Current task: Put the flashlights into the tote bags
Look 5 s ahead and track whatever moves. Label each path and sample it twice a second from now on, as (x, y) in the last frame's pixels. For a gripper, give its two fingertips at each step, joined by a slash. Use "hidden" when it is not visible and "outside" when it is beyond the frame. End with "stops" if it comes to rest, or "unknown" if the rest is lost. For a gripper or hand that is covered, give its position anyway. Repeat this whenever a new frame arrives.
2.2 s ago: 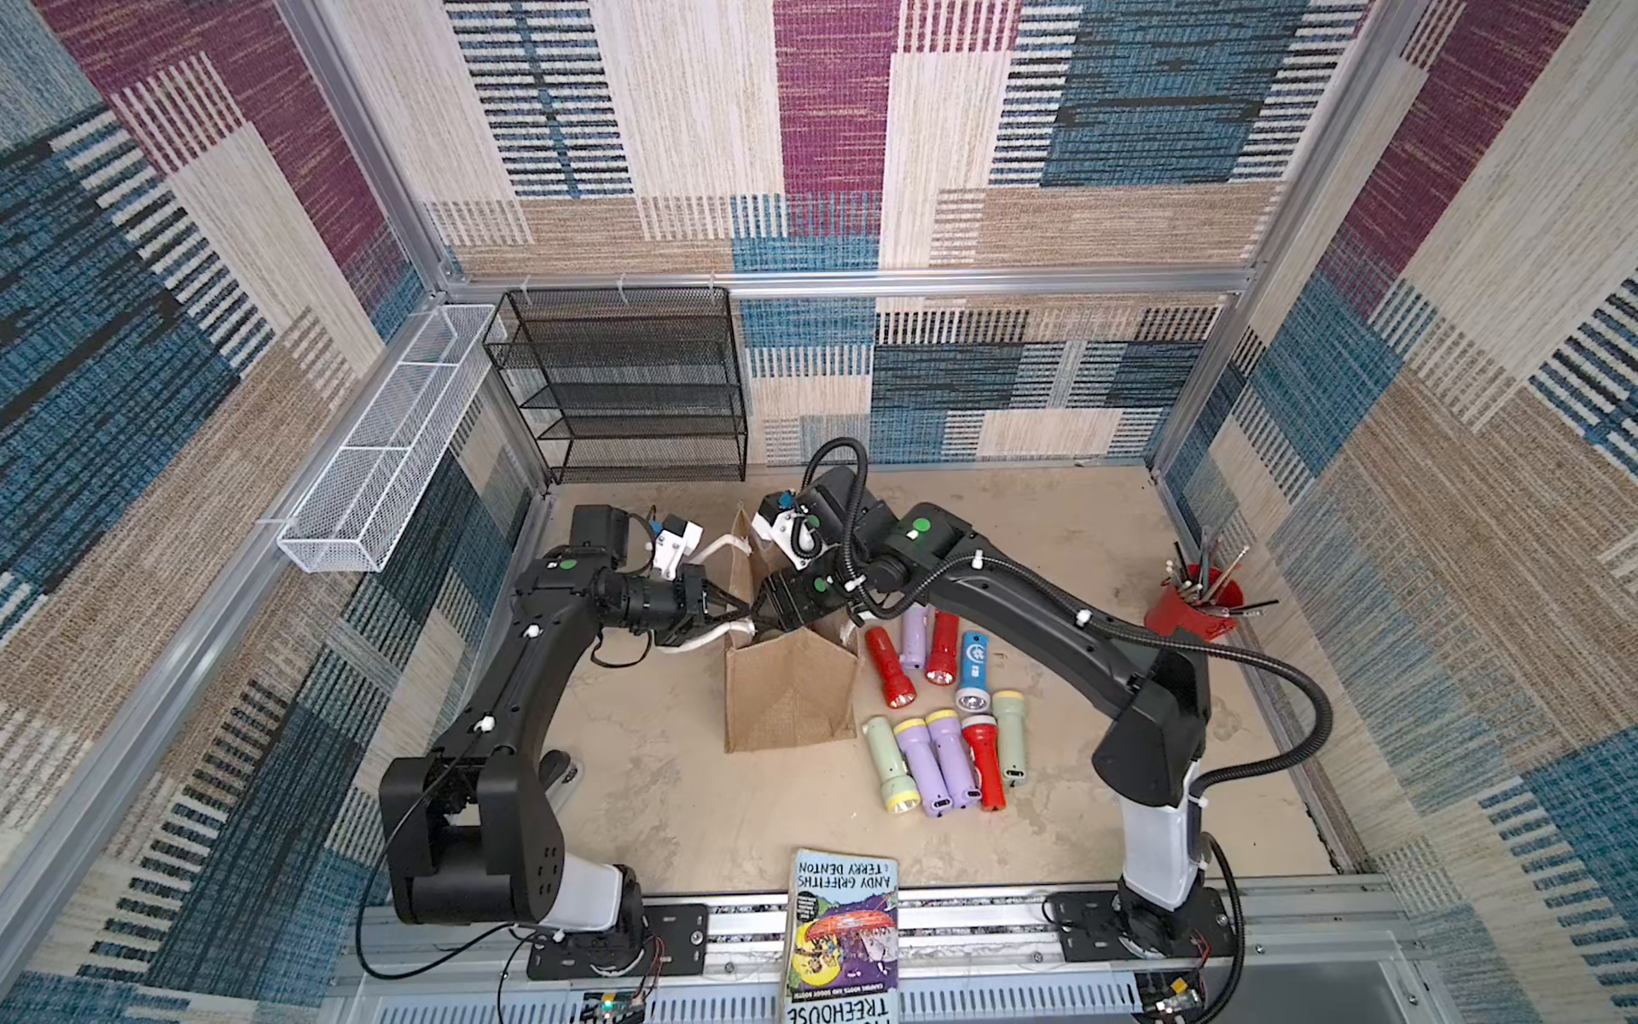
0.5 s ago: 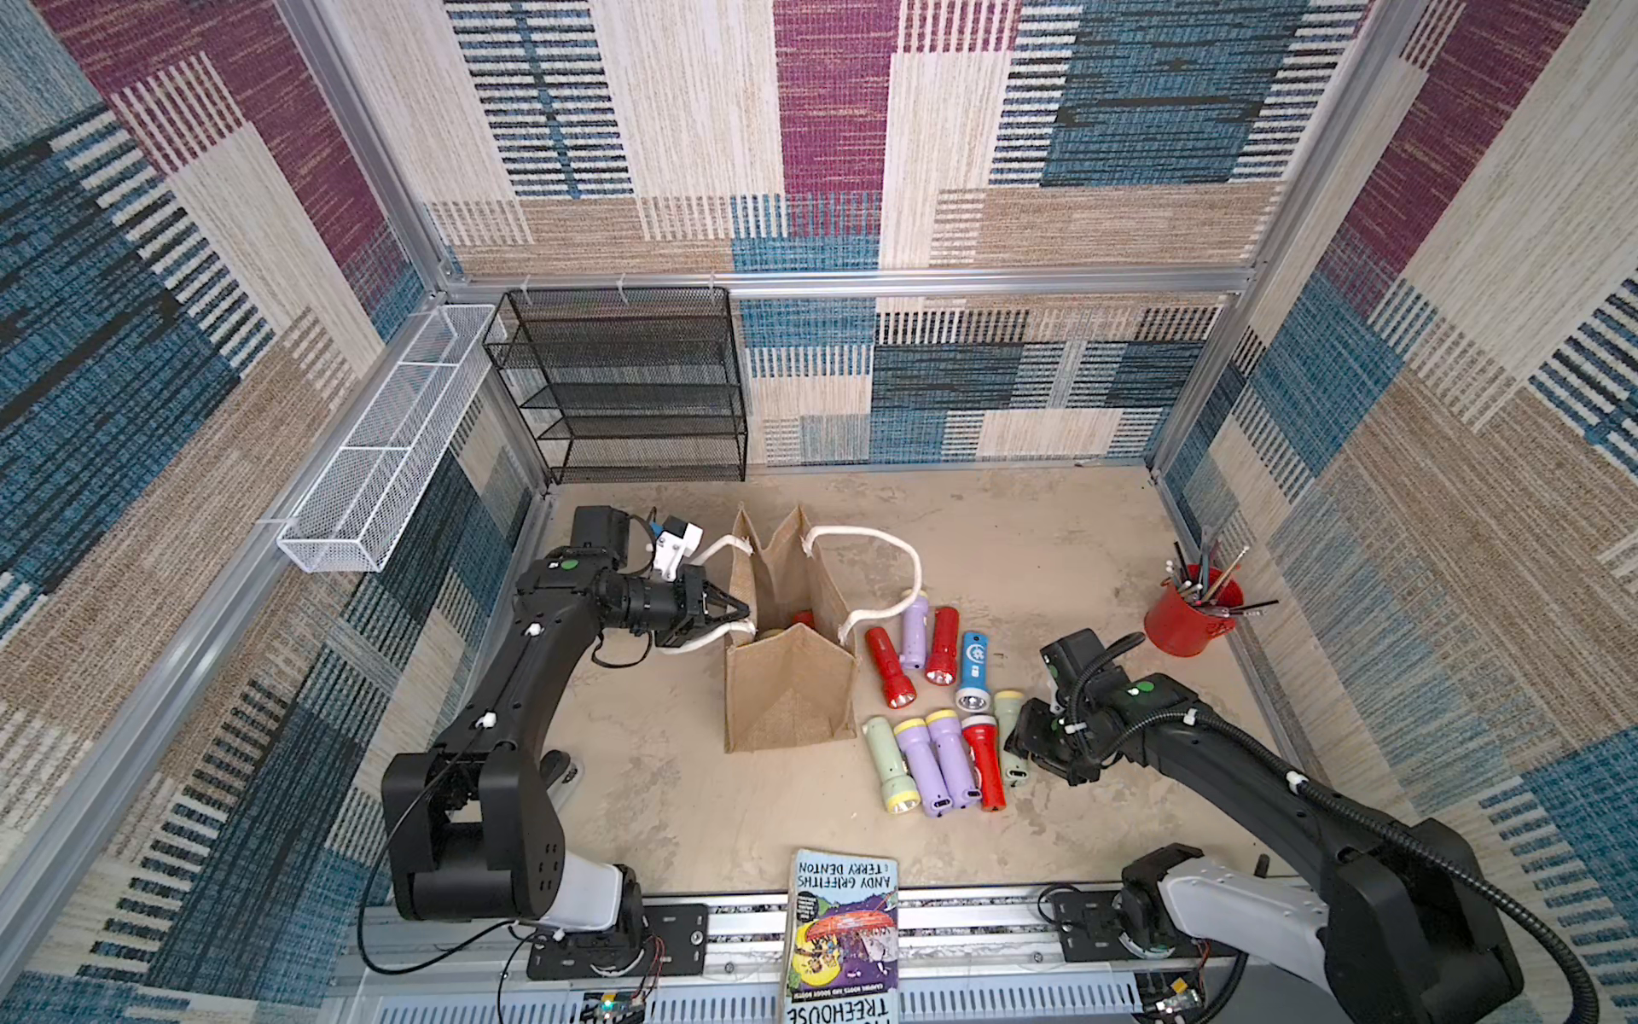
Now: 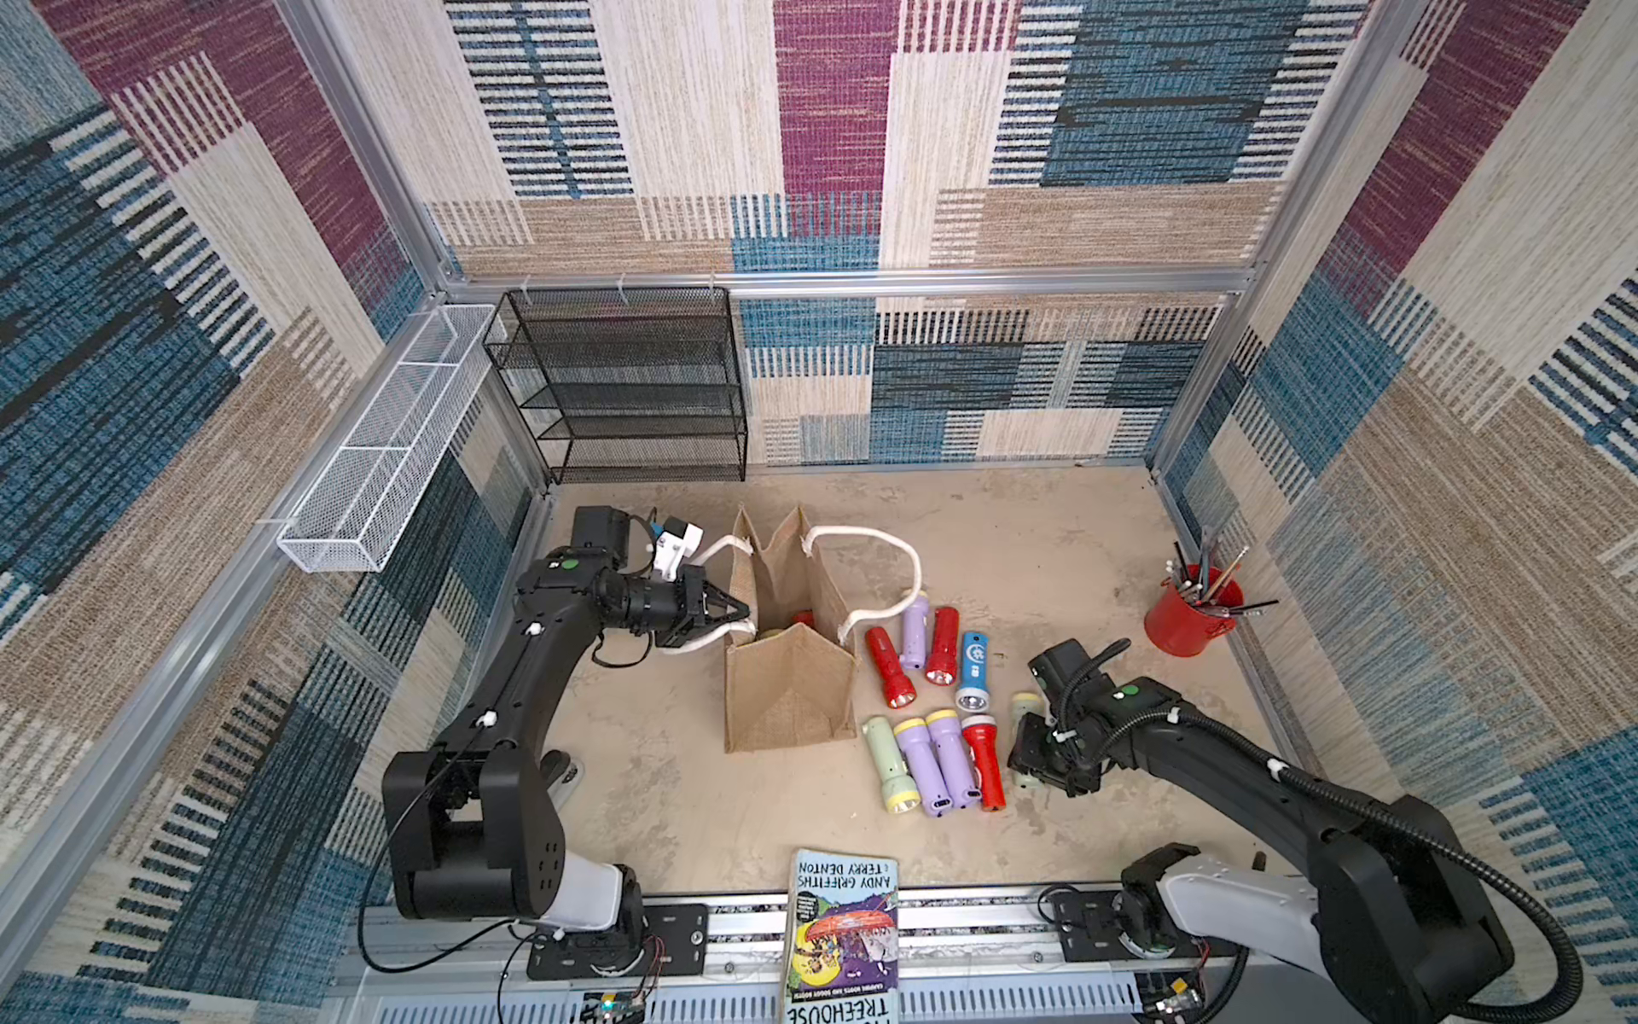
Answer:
pale green flashlight: (1026, 740) (1031, 745) (1024, 669) (1016, 594) (909, 503) (812, 456) (761, 495) (757, 560) (760, 609) (764, 634) hidden
robot's right gripper: (1009, 764)/(1041, 777) (1013, 777)/(1042, 786) (1005, 753)/(1031, 761) (985, 627)/(1010, 633) (920, 529)/(946, 532) (783, 486)/(808, 482) (728, 523)/(750, 516) (736, 603)/(757, 593) (757, 650)/(777, 640) (766, 687)/(786, 679) (761, 688)/(790, 675)

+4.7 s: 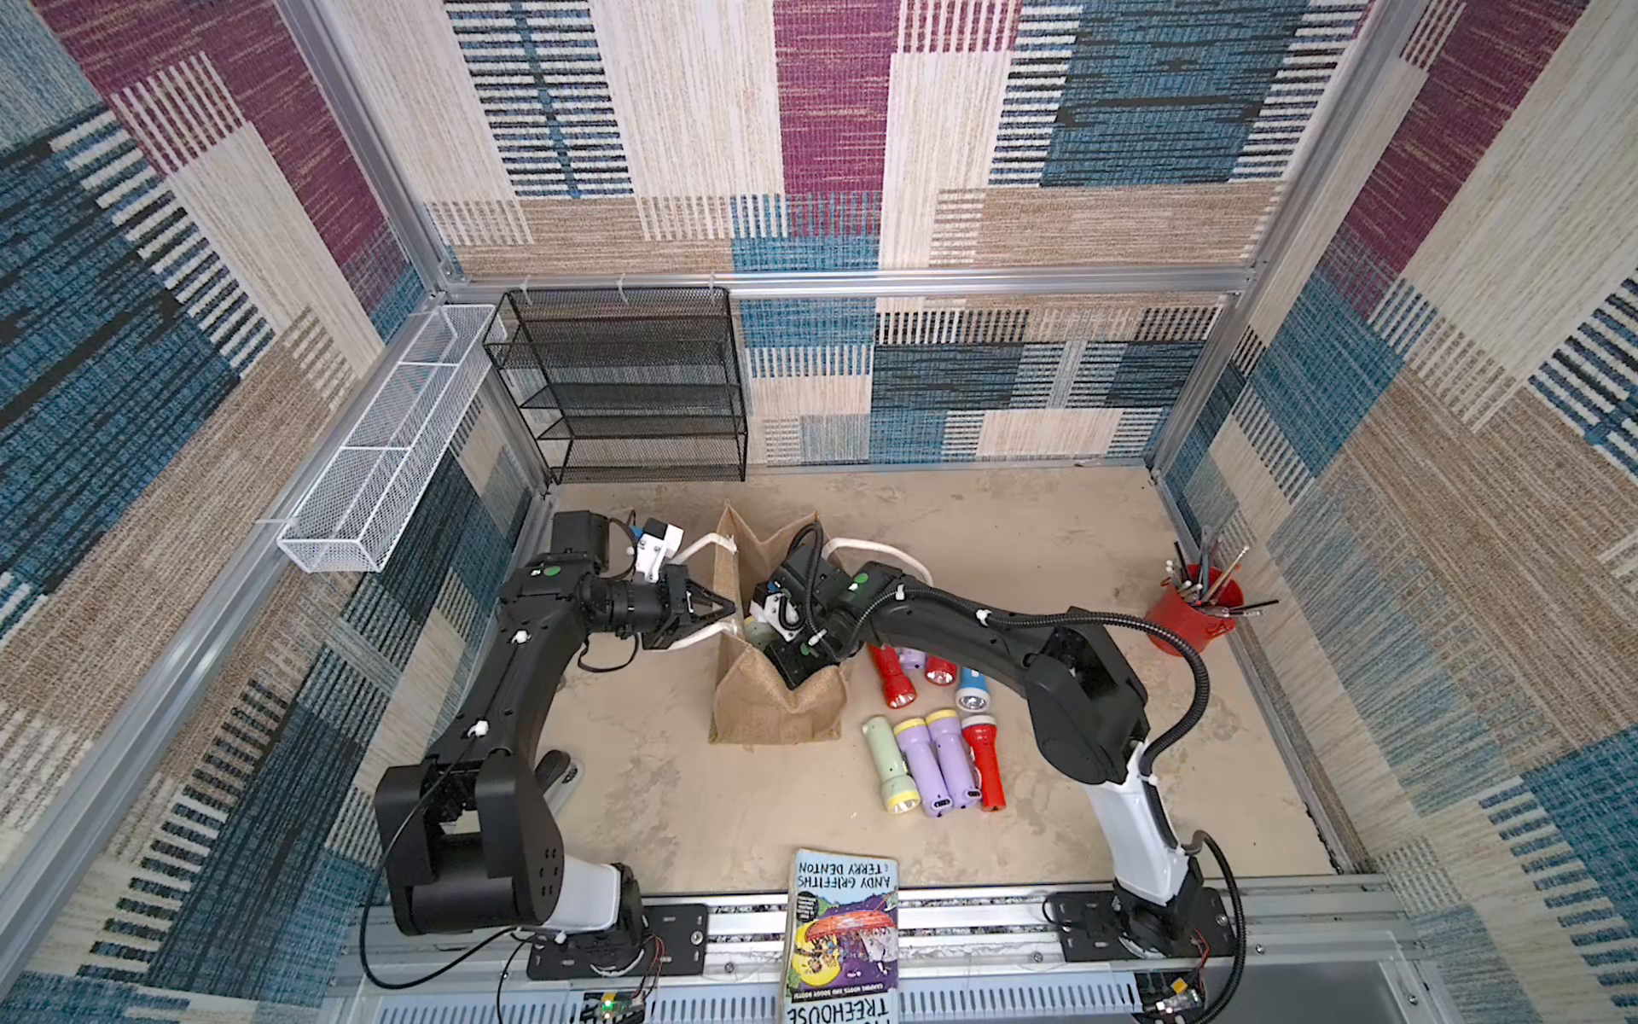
blue flashlight: (973, 671) (973, 671) (973, 671) (973, 671) (973, 671) (971, 671) (973, 672) (983, 676) (987, 675) (996, 673) (909, 564)
robot's right gripper: (765, 692)/(788, 682) (756, 673)/(785, 657) (779, 594)/(810, 578) (970, 599)/(1009, 606) (989, 658)/(1027, 670) (973, 648)/(1007, 658) (963, 649)/(996, 657) (965, 659)/(998, 665) (974, 666)/(1000, 669) (978, 659)/(1001, 660) (956, 544)/(979, 547)

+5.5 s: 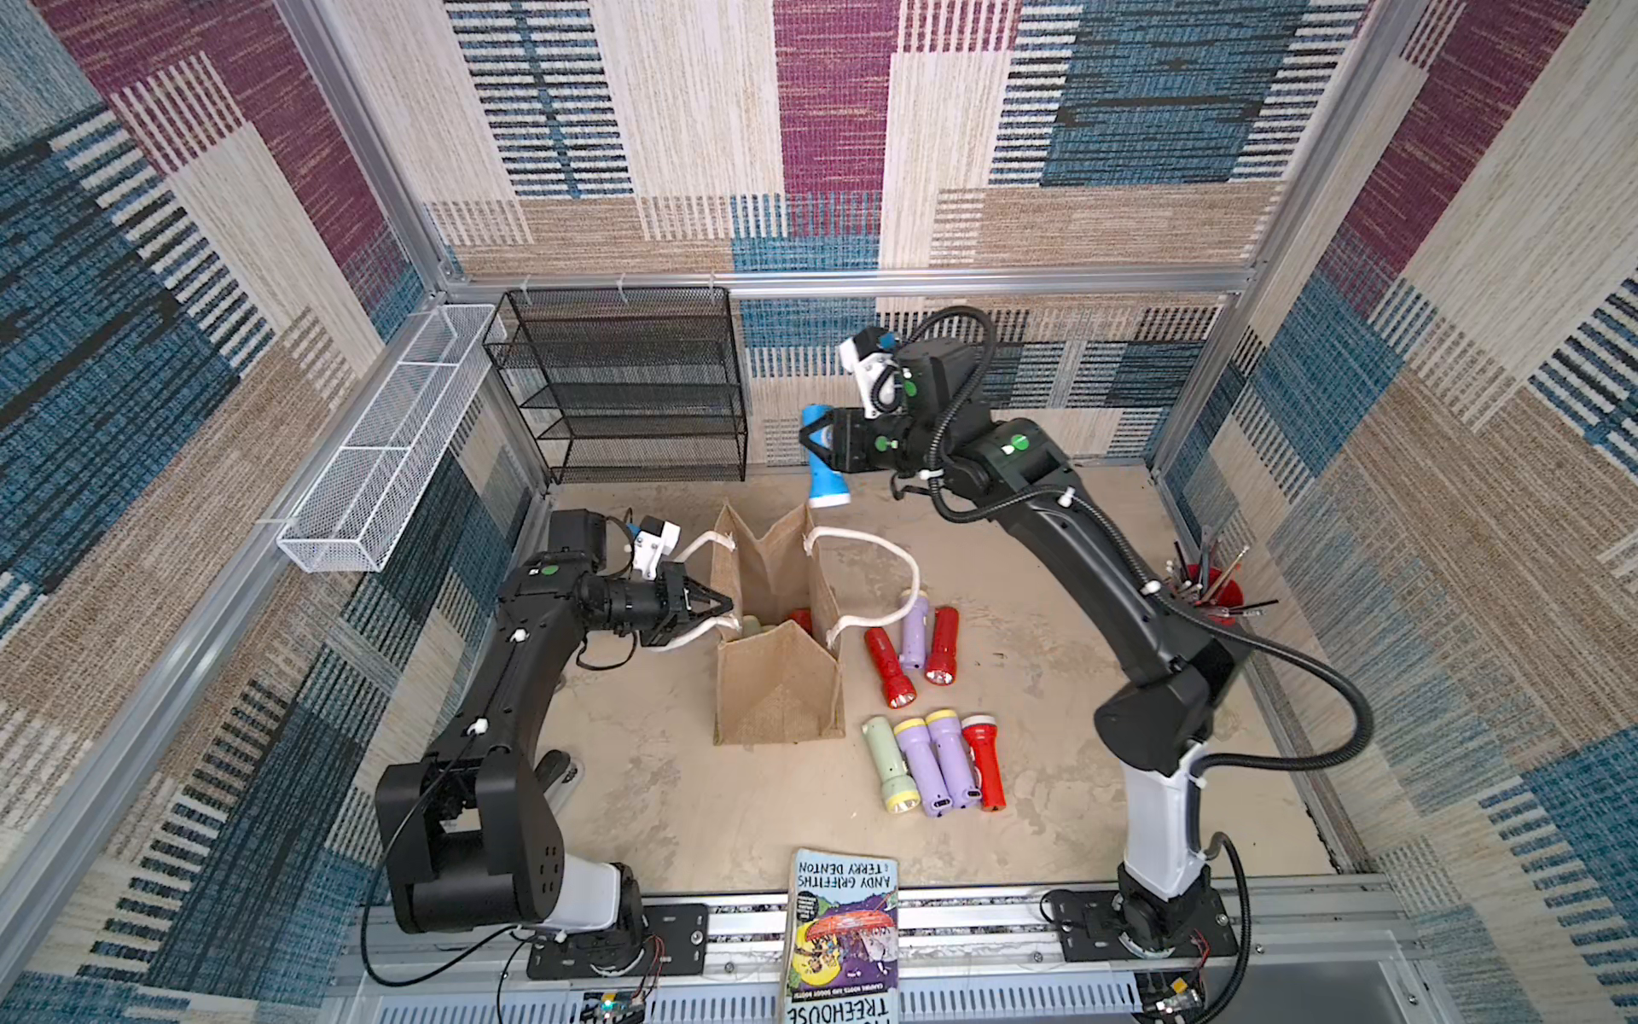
blue flashlight: (822, 456) (749, 536) (783, 591) hidden hidden hidden hidden hidden hidden hidden hidden
robot's right gripper: (802, 434)/(823, 433) (723, 528)/(741, 522) (756, 587)/(775, 579) (778, 629)/(798, 619) (778, 648)/(807, 634) (742, 600)/(773, 581) (933, 524)/(971, 528) (973, 590)/(1005, 604) (945, 609)/(976, 621) (936, 625)/(969, 634) (936, 626)/(967, 633)

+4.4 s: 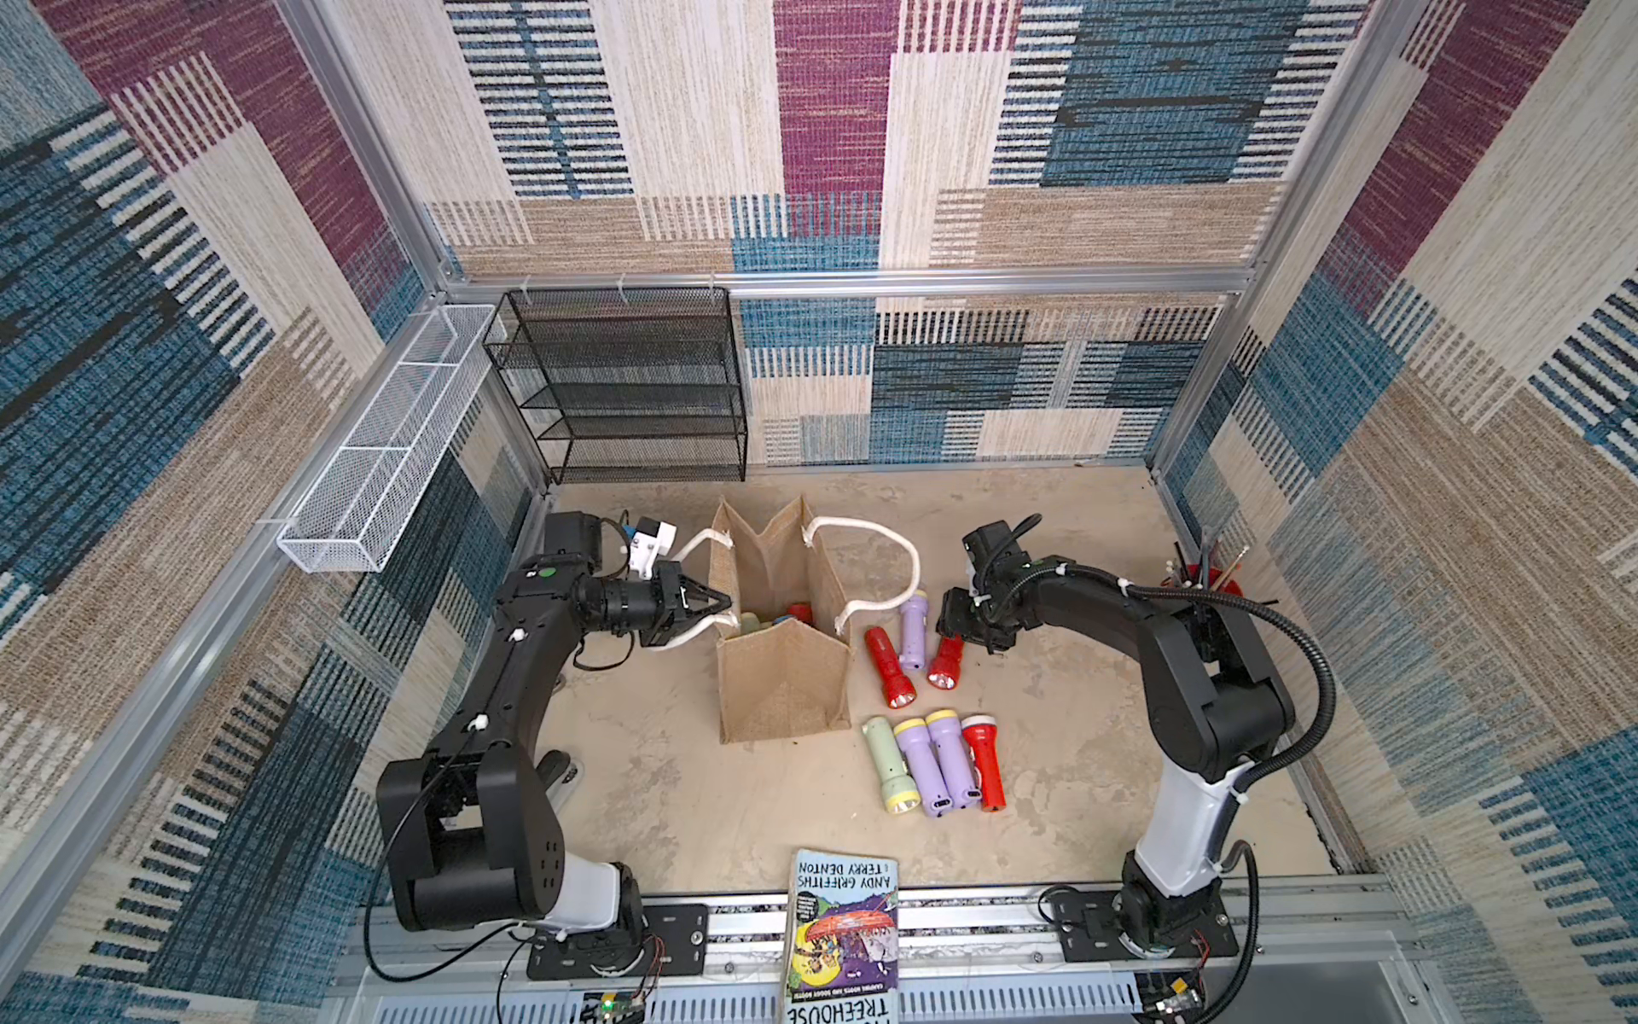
red flashlight: (950, 650) (951, 650) (952, 650) (954, 651) (961, 653) (968, 653) (957, 616) (923, 523) (795, 539) hidden hidden
robot's right gripper: (938, 627)/(972, 636) (936, 626)/(966, 633) (942, 637)/(976, 644) (941, 631)/(967, 635) (948, 645)/(981, 648) (950, 644)/(978, 645) (961, 646)/(984, 646) (919, 504)/(943, 504) (751, 494)/(771, 488) (741, 593)/(759, 583) (758, 626)/(777, 616)

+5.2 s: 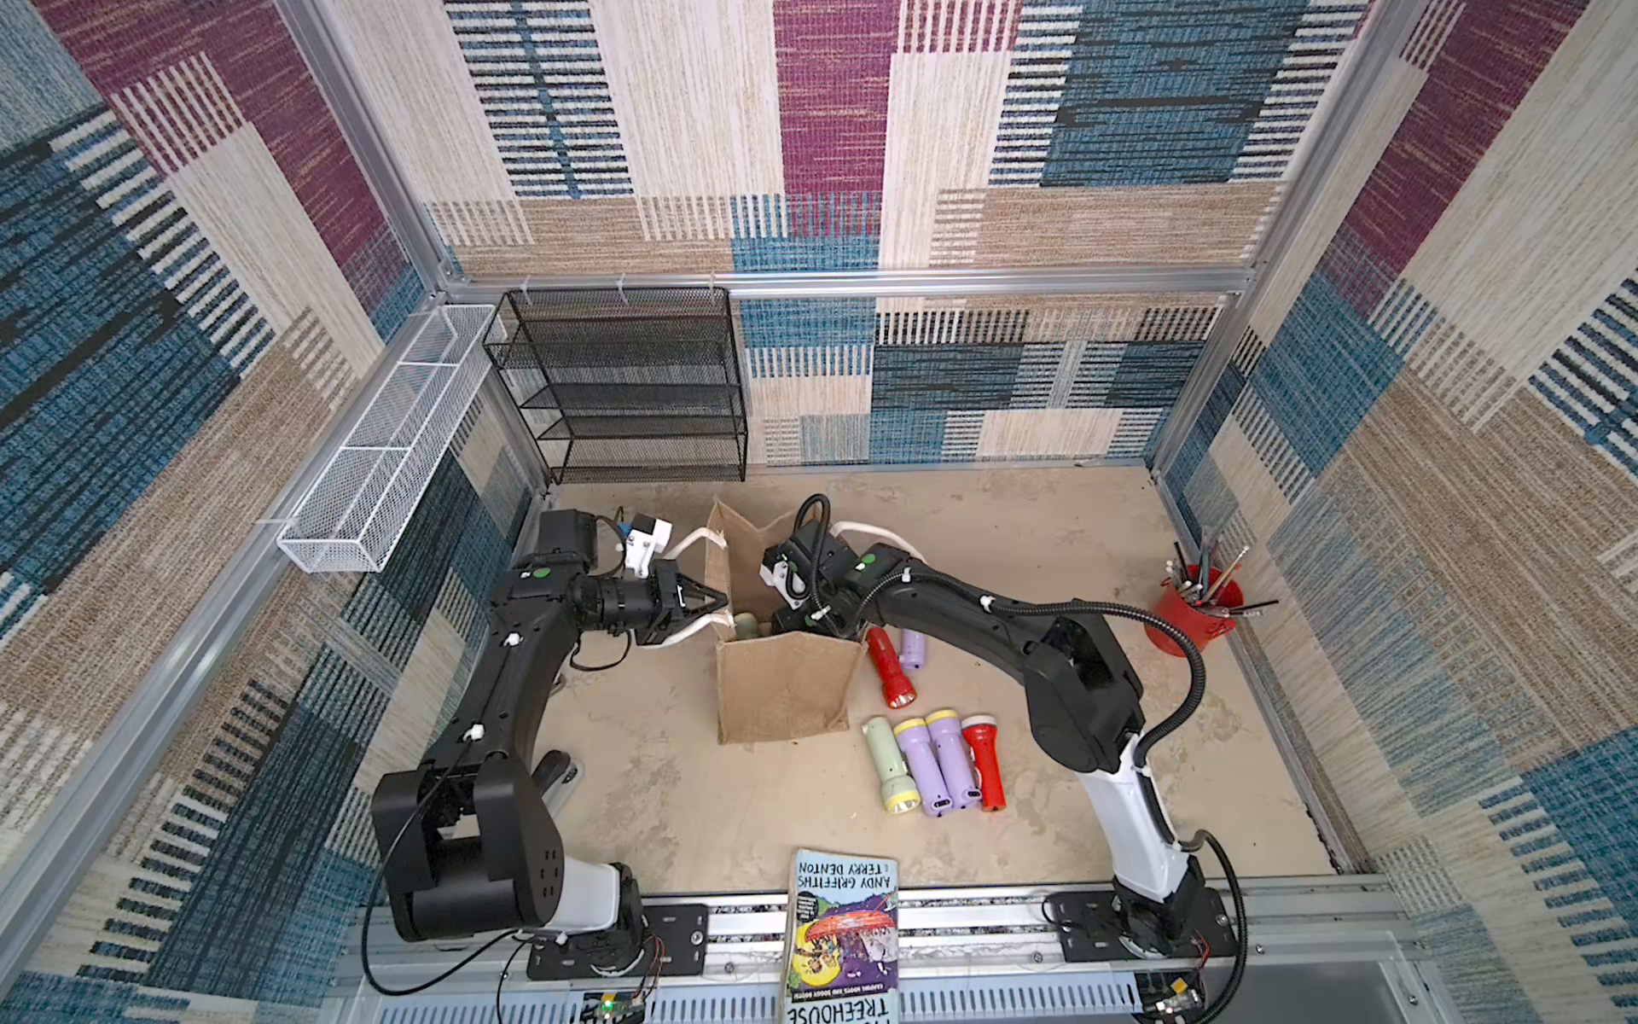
purple flashlight: (914, 632) (914, 632) (914, 632) (914, 632) (914, 632) (916, 632) (921, 632) (931, 635) (952, 582) (914, 481) (799, 546)
robot's right gripper: (773, 648)/(793, 638) (769, 637)/(799, 623) (783, 574)/(814, 556) (955, 575)/(997, 583) (929, 636)/(962, 646) (906, 646)/(939, 654) (907, 643)/(937, 646) (920, 647)/(943, 648) (960, 630)/(983, 632) (890, 490)/(915, 491) (756, 555)/(778, 548)

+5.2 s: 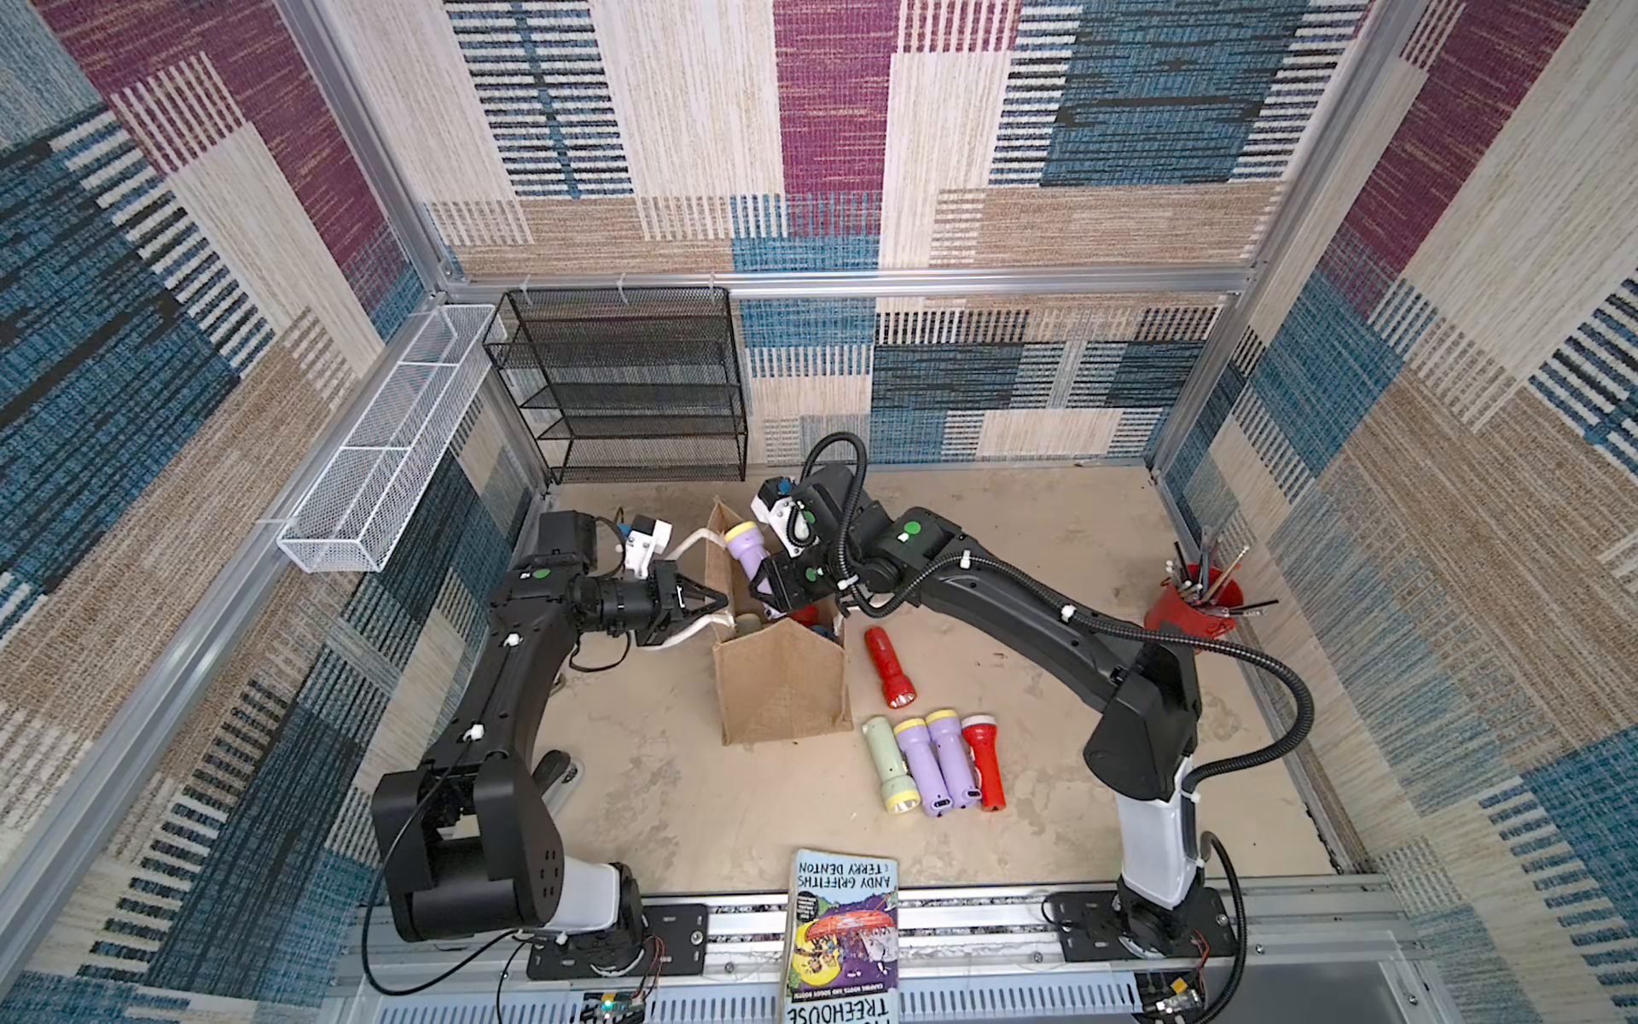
purple flashlight: (760, 568) (771, 609) (777, 625) stops
red flashlight with white rim: (985, 760) (985, 760) (985, 760) (985, 760) (985, 760) (985, 760) (985, 760) (989, 761) (994, 762) (992, 742) (961, 638)
robot's right gripper: (753, 589)/(774, 580) (769, 638)/(790, 629) (774, 653)/(801, 641) (756, 611)/(790, 595) (856, 552)/(902, 540) (988, 704)/(1037, 713) (983, 761)/(1024, 772) (981, 775)/(1016, 782) (980, 794)/(1013, 799) (990, 797)/(1011, 799) (955, 694)/(976, 696)

